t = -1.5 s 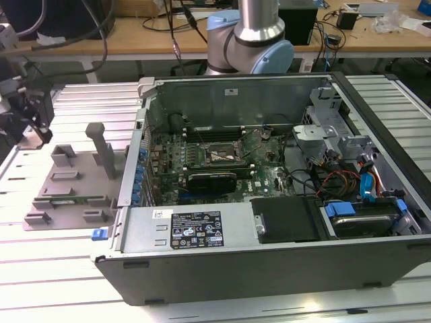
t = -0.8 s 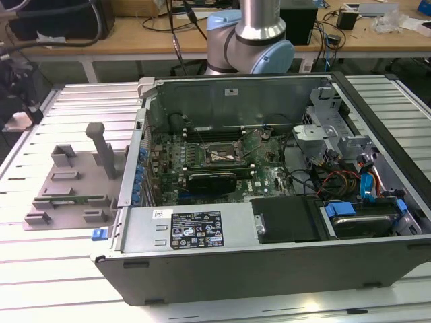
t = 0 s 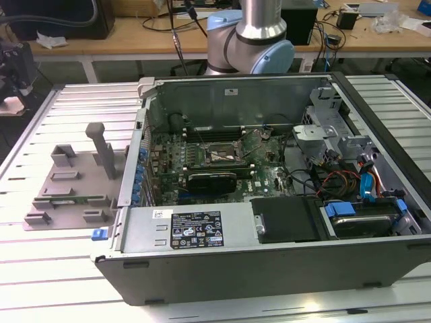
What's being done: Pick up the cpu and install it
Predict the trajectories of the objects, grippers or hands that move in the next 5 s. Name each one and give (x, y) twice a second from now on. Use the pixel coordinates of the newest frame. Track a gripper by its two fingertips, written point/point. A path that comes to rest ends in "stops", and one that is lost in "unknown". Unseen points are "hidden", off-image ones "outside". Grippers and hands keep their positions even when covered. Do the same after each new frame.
silver square CPU chip: (10, 106) (33, 105) (55, 104) (77, 104) (99, 103) (118, 102) (138, 102) (161, 101) (185, 100) (203, 100) (213, 100)
gripper: (27, 104)/outside (29, 104)/(1, 104) (42, 103)/(14, 104) (83, 103)/(55, 103) (113, 103)/(85, 103) (131, 102)/(103, 103) (156, 102)/(129, 103) (176, 102)/(149, 103) (198, 102)/(171, 103) (218, 102)/(191, 102) (231, 102)/(205, 102)

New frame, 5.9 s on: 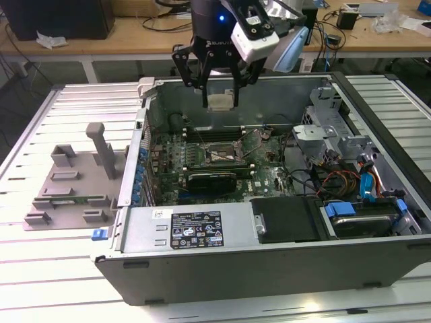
silver square CPU chip: (220, 102) (222, 105) (222, 106) (222, 108) (222, 110) (225, 112) (226, 114) (226, 115) (225, 118) (224, 120) (225, 122)
gripper: (234, 104)/(208, 105) (235, 107)/(209, 108) (235, 109)/(210, 110) (234, 109)/(210, 110) (234, 111)/(211, 112) (238, 114)/(214, 115) (238, 115)/(215, 117) (237, 117)/(214, 119) (236, 119)/(214, 121) (235, 121)/(214, 123) (235, 123)/(214, 125)

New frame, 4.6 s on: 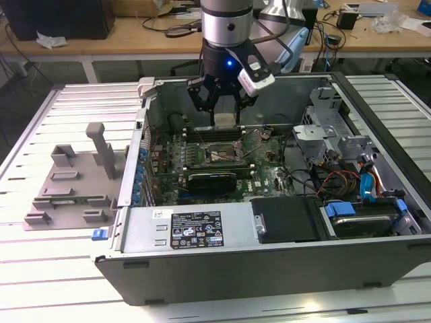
gripper: (235, 122)/(214, 124) (235, 124)/(214, 126) (236, 126)/(214, 127) (235, 126)/(214, 127) (235, 126)/(214, 127) (235, 126)/(214, 127) (235, 126)/(214, 127) (236, 128)/(215, 127) (237, 129)/(216, 126) stops

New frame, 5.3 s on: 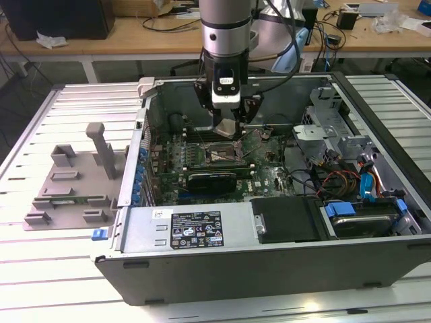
silver square CPU chip: (226, 128) (226, 129) (226, 129) (226, 130) (226, 131) (226, 132) (226, 132) (227, 133) (227, 134) (227, 135) (225, 137)
gripper: (238, 133)/(219, 126) (238, 134)/(220, 126) (237, 136)/(222, 126) (236, 137)/(223, 126) (236, 138)/(224, 126) (235, 139)/(226, 127) (233, 140)/(227, 127) (232, 141)/(228, 128) (232, 142)/(228, 128) (231, 143)/(228, 130) (228, 145)/(226, 131)

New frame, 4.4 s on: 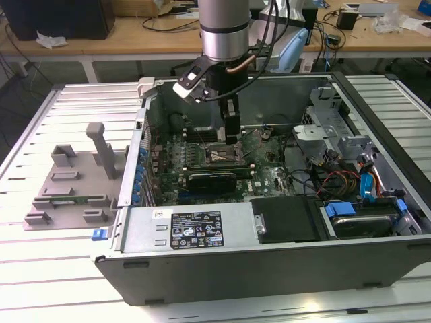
silver square CPU chip: (227, 135) (225, 137) (224, 139) (224, 143) (224, 146) (224, 148) (224, 148) (224, 149) stops
gripper: (231, 143)/(228, 129) (229, 144)/(227, 131) (227, 146)/(225, 133) (227, 151)/(225, 137) (226, 155)/(224, 141) (226, 157)/(224, 143) (225, 156)/(223, 143) (224, 157)/(222, 144) (224, 158)/(222, 145) stops

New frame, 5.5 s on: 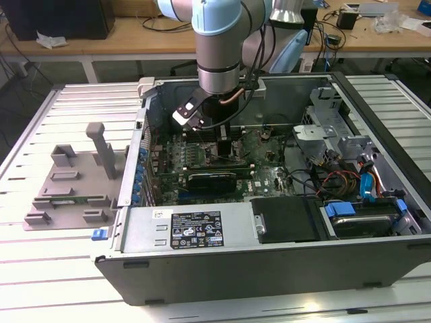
gripper: (223, 160)/(221, 147) (223, 161)/(221, 146) (223, 156)/(221, 141) (223, 155)/(221, 139) (223, 152)/(222, 144) (222, 148)/(222, 148) (222, 148)/(222, 148) (222, 145)/(222, 145) (223, 136)/(223, 136) stops

